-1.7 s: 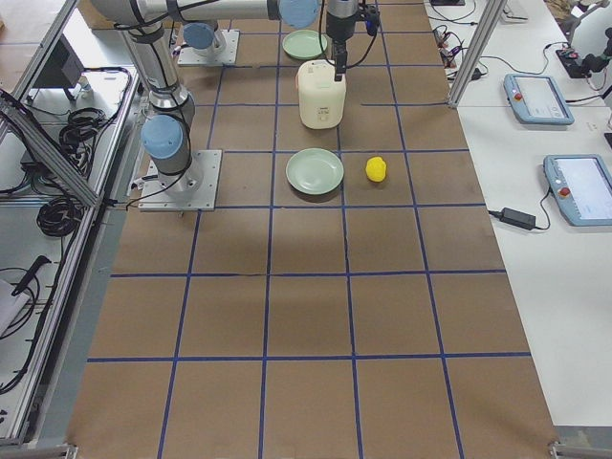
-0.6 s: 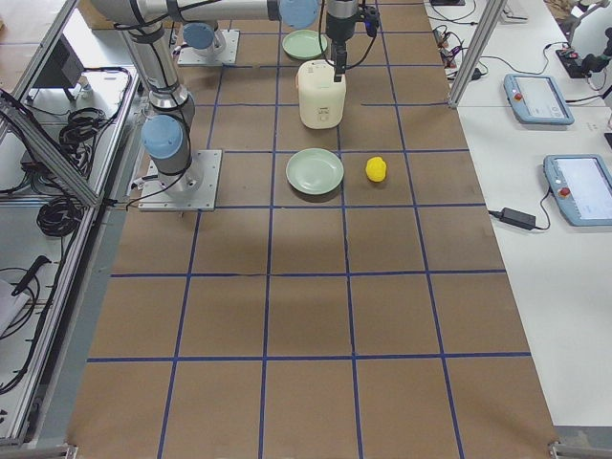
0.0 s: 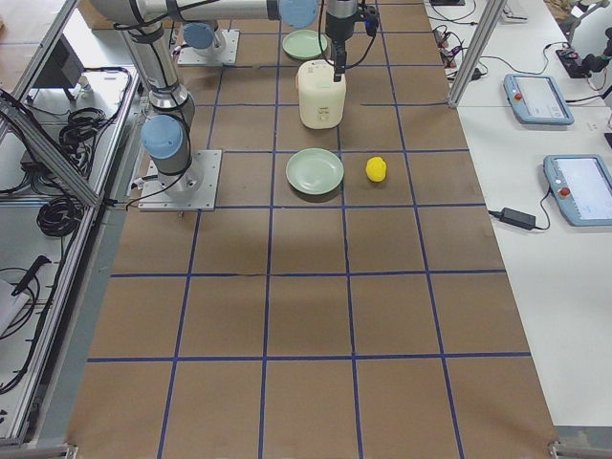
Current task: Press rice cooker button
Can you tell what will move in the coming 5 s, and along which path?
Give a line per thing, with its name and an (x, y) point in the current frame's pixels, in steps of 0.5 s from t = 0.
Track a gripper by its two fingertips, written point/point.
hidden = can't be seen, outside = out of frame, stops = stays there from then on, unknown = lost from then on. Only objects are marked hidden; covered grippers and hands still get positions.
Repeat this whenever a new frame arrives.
robot's right gripper: (334, 61)/(337, 81) (334, 61)/(337, 80) (334, 61)/(337, 81) (332, 63)/(335, 79) (326, 64)/(326, 67) (318, 68)/(318, 69) (321, 74)/(321, 75) (321, 81)/(321, 81) (323, 82)/(323, 82) stops

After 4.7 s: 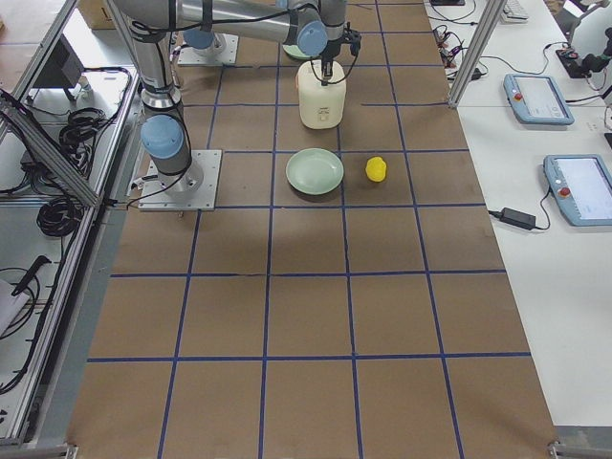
cream rice cooker lid: (321, 76) (321, 76) (321, 76) (321, 74) (321, 72) (321, 70) (319, 55) (318, 41) stops
robot's right gripper: (324, 85)/(324, 85) (325, 85)/(325, 85) (325, 85)/(325, 86) (325, 86)/(325, 86) (326, 82)/(327, 84) (331, 72)/(331, 77) (336, 60)/(336, 68) (337, 56)/(338, 66) (334, 55)/(336, 72) (334, 59)/(335, 78) (338, 59)/(339, 78)

